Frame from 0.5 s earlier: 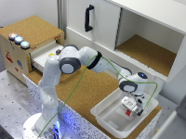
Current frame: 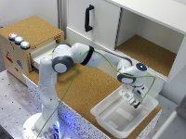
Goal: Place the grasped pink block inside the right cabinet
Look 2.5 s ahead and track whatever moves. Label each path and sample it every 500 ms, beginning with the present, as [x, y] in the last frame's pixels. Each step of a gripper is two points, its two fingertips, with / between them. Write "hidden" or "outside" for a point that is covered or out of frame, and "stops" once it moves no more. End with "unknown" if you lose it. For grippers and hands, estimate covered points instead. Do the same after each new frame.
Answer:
pink block: hidden [134, 81] [135, 65] [134, 57] [134, 55] [134, 54]
gripper: [135, 100]/[131, 97] [137, 81]/[134, 79] [138, 64]/[135, 62] [137, 55]/[133, 53] [138, 54]/[134, 52] [139, 54]/[133, 50]

